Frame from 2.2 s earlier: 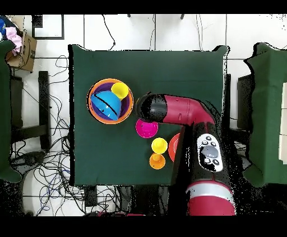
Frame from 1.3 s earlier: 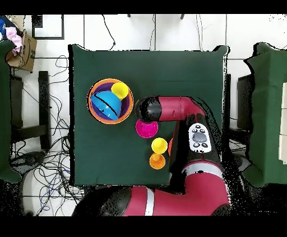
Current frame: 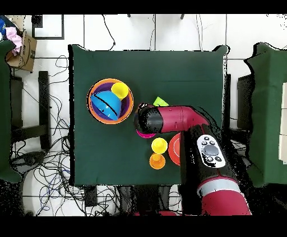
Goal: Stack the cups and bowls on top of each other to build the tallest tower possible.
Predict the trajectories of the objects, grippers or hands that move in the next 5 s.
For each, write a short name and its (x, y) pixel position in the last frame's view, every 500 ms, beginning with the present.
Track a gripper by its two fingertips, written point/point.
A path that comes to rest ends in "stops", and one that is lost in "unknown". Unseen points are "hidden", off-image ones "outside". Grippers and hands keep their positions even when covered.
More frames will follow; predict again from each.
small pink bowl: (147, 127) hidden hidden hidden hidden hidden hidden hidden hidden hidden (160, 114)
ribbed yellow cup: (159, 146) (159, 146) (159, 146) (159, 146) (160, 148) (161, 153) hidden hidden hidden hidden hidden
orange cup: (157, 161) (157, 161) (157, 161) (157, 161) (157, 162) (158, 167) hidden hidden hidden hidden hidden
gripper: (149, 106)/(157, 110) (145, 111)/(152, 115) (138, 112)/(146, 115) (137, 116)/(145, 119) (144, 119)/(151, 123) (148, 124)/(155, 127) (145, 132)/(152, 134) (148, 132)/(149, 133) (149, 132)/(150, 133) (152, 122)/(152, 122) (152, 108)/(152, 108)

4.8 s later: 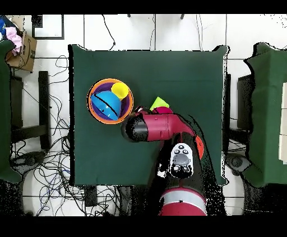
small pink bowl: (161, 118) (154, 108) (135, 101) (114, 95) (113, 96) (118, 96) (119, 95) (115, 88) (109, 69) (101, 57) (95, 59)
gripper: (152, 110)/(152, 110) (148, 102)/(148, 102) (122, 94)/(122, 94) (102, 89)/(102, 89) (105, 89)/(105, 89) (110, 91)/(110, 91) (109, 89)/(109, 89) (106, 83)/(106, 83) (96, 56)/(96, 56) (87, 43)/(87, 43) (80, 51)/(80, 51)

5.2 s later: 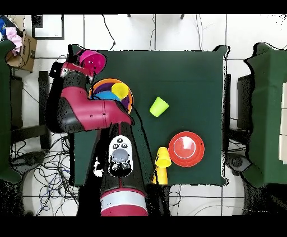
small pink bowl: (93, 62) (94, 68) (97, 71) (99, 74) (103, 78) (110, 80) (114, 81) (113, 83) (111, 85) (109, 88) (109, 87)
smooth yellow cup: (120, 91) (120, 91) (120, 91) (120, 91) (121, 91) (123, 93) stops
gripper: (79, 55)/(79, 55) (82, 62)/(82, 62) (86, 64)/(86, 64) (88, 69)/(88, 69) (94, 74)/(94, 74) (101, 75)/(101, 75) (99, 73)/(108, 76) (98, 73)/(108, 76) (98, 78)/(107, 81) (98, 90)/(108, 94) (102, 94)/(111, 97)

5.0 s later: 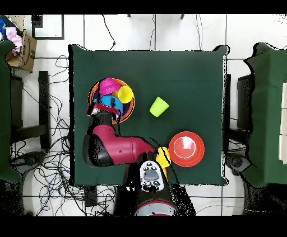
gripper: (101, 93)/(110, 97) (107, 98)/(116, 101) (124, 96)/(133, 100) (158, 90)/(165, 96) (169, 85)/(177, 91) (165, 85)/(173, 90) (174, 83)/(182, 89) (176, 71)/(185, 77) (169, 67)/(177, 73) (171, 69)/(180, 75) (173, 71)/(182, 76)

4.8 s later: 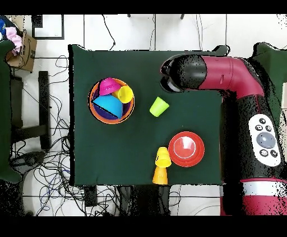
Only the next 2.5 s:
gripper: (173, 70)/(181, 76) (175, 71)/(183, 77) (177, 74)/(185, 80) (179, 83)/(187, 89) (179, 90)/(187, 96) (176, 94)/(184, 100)

